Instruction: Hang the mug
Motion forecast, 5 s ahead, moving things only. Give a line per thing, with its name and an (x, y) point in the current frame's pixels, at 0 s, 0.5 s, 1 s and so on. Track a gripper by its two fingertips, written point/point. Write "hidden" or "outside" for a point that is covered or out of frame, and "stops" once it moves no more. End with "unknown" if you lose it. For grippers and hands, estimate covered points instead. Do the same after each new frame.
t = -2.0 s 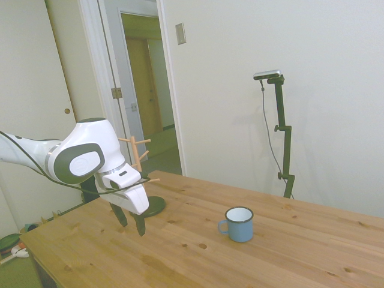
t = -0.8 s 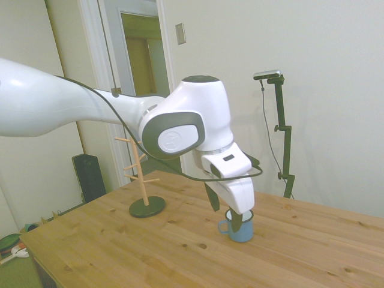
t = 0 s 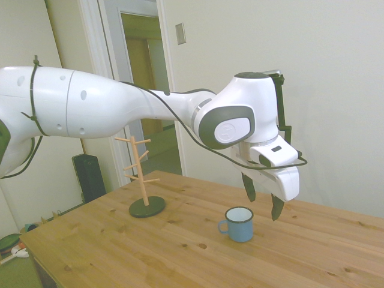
blue enamel mug: (238, 224) (238, 224) (238, 224) (237, 224) (237, 224) (237, 223) (235, 214) (233, 205) (227, 193) (206, 164) (185, 135)
gripper: (274, 216)/(253, 199) (266, 223)/(248, 207) (250, 223)/(233, 209) (247, 231)/(231, 216) (252, 237)/(236, 220) (251, 234)/(240, 222) (252, 235)/(246, 229) (250, 225)/(249, 225) (232, 176)/(232, 176) (205, 124)/(205, 124) (189, 117)/(189, 117)

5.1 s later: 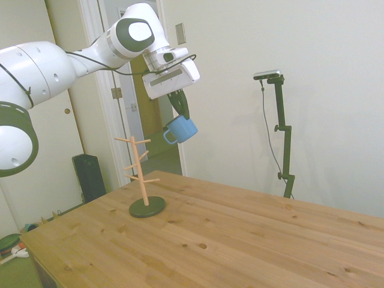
blue enamel mug: (181, 130) (172, 132) (163, 133) (159, 135) (155, 137) (154, 142) (152, 146) (148, 151) (143, 157) stops
gripper: (187, 117)/(186, 117) (173, 120)/(173, 120) (167, 122)/(167, 122) (162, 124)/(161, 124) (160, 126)/(160, 126) (164, 133)/(164, 133) (162, 135)/(162, 135) (163, 135)/(163, 135) (167, 133)/(163, 134) (175, 123)/(163, 126) (199, 133)/(182, 133)

